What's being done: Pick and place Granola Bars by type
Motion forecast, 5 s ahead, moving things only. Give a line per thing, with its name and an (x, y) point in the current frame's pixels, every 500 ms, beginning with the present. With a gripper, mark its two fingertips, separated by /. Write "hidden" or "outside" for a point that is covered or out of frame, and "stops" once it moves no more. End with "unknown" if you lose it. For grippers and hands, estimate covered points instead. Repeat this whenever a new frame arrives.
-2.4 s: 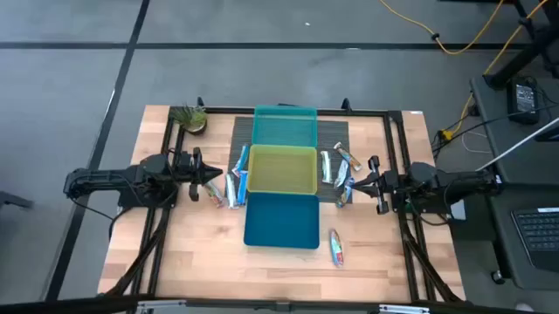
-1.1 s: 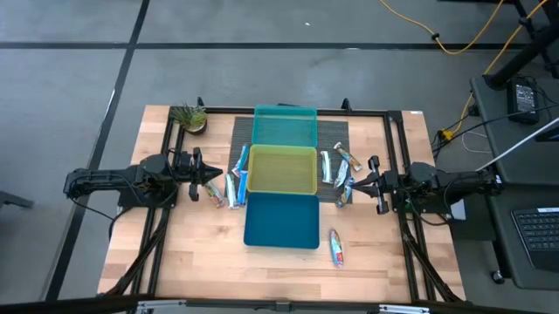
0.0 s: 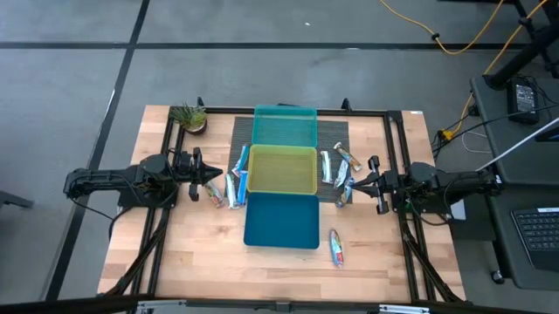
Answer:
orange and blue granola bar: (348, 156) (348, 156) (348, 156) (348, 156) (348, 156) (348, 156) (347, 156) (343, 151) (333, 148) stops
robot's right gripper: (352, 188)/(352, 186) (355, 182)/(354, 181) (357, 162)/(357, 161) (361, 158)/(364, 154) (342, 154)/(351, 147) (341, 158)/(349, 149) (341, 160)/(347, 153) (344, 149)/(345, 148) (338, 129)/(339, 128) (331, 147)/(334, 140) (326, 151)/(331, 142)

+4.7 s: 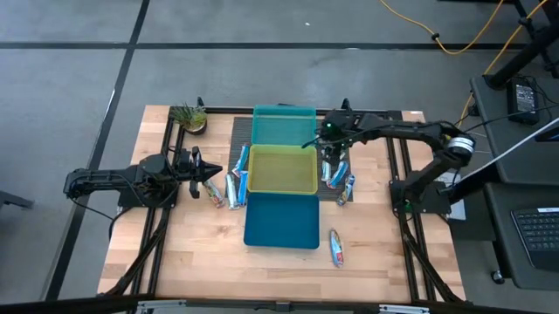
orange and blue granola bar: (331, 147) (332, 147) (332, 147) (335, 133) (321, 141) (304, 154) (293, 166) (293, 174) stops
robot's left gripper: (223, 168)/(223, 169) (223, 168)/(223, 168) (223, 168)/(223, 168) (223, 168)/(223, 168) (223, 168)/(223, 168) (223, 168)/(223, 168) (222, 164)/(222, 164) (222, 162)/(222, 163) (219, 168)/(219, 168) (210, 187)/(210, 189) (210, 183)/(218, 186)
robot's right gripper: (327, 152)/(333, 142) (327, 148)/(331, 140) (329, 143)/(329, 143) (334, 129)/(334, 128) (329, 131)/(329, 130) (303, 137)/(303, 136) (294, 172)/(294, 171) (294, 172)/(293, 169) (283, 162)/(283, 153) (286, 145)/(286, 137) (287, 142)/(287, 136)

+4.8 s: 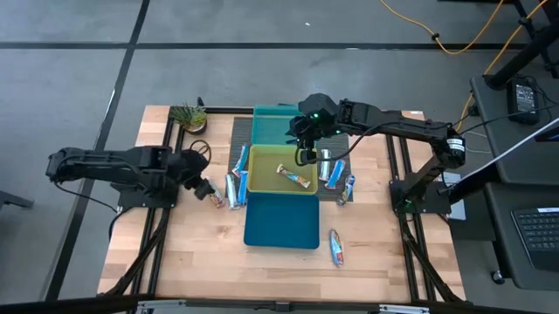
pink-tipped granola bar: (213, 193) (213, 193) (214, 192) (215, 191) (217, 190) (219, 189) (218, 181) (219, 162) (233, 137) (256, 102) (271, 95)
robot's left gripper: (211, 188)/(215, 192) (208, 184)/(218, 186) (205, 190)/(217, 193) (208, 193)/(221, 195) (214, 190)/(225, 192) (226, 190)/(226, 190) (224, 188)/(224, 188) (224, 162)/(224, 162) (230, 141)/(230, 141) (261, 107)/(261, 107) (277, 98)/(277, 98)
robot's right gripper: (287, 142)/(287, 136) (287, 142)/(286, 136) (288, 143)/(287, 137) (288, 141)/(287, 136) (288, 141)/(287, 136) (288, 141)/(288, 136) (293, 135)/(293, 130) (313, 143)/(313, 140) (322, 141)/(323, 139) (323, 145)/(323, 143) (323, 146)/(324, 144)

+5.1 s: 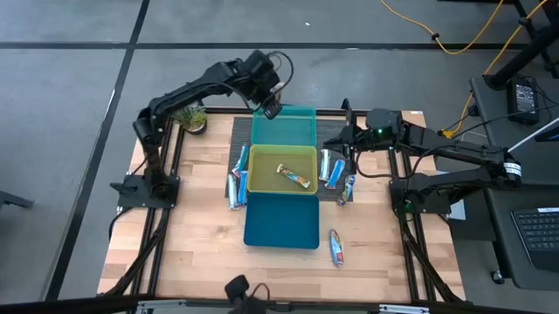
pink-tipped granola bar: (273, 96) (269, 116) (270, 122) (268, 127) stops
robot's left gripper: (276, 102)/(276, 102) (269, 119)/(269, 119) (271, 128)/(271, 128) (268, 128)/(270, 131) (258, 117)/(261, 121) (230, 120)/(234, 124) (229, 129)/(234, 134) (235, 139)/(242, 148) (236, 155)/(244, 164) (236, 157)/(244, 166) (239, 160)/(244, 165)

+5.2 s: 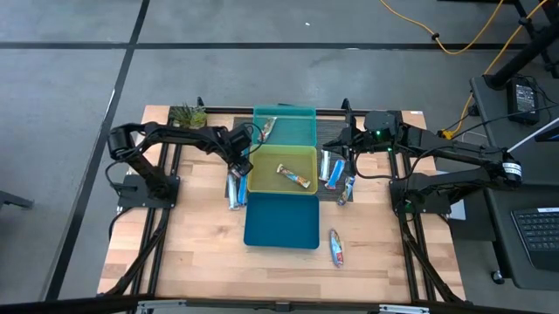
blue granola bar: (241, 161) (240, 156) (238, 143) (240, 136) (266, 115) (281, 109) (280, 124) (278, 131) stops
robot's left gripper: (240, 160)/(245, 165) (241, 163)/(243, 165) (241, 147)/(242, 148) (244, 141)/(245, 142) (280, 108)/(280, 109) (285, 111)/(285, 111) (282, 127)/(283, 128) (281, 126)/(281, 127) (278, 130)/(279, 131) (276, 128)/(279, 132) (261, 125)/(263, 129)

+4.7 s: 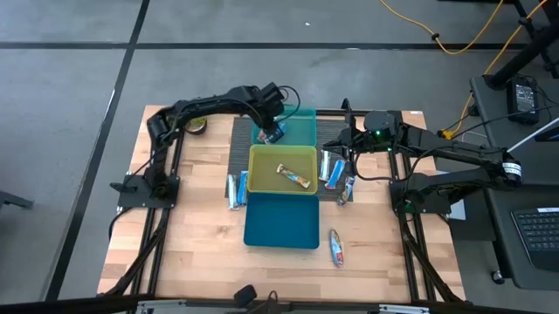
white and blue granola bar: (232, 191) (232, 191) (232, 191) (232, 191) (232, 191) (232, 191) (233, 191) (234, 191) (234, 191) (233, 190) (234, 165)
robot's left gripper: (273, 128)/(275, 131) (254, 125)/(257, 129) (227, 129)/(230, 133) (211, 142)/(215, 146) (222, 180)/(226, 184) (224, 185)/(231, 189) (224, 186)/(235, 191) (227, 189)/(238, 194) (228, 190)/(237, 194) (234, 191)/(235, 192) (241, 164)/(241, 164)

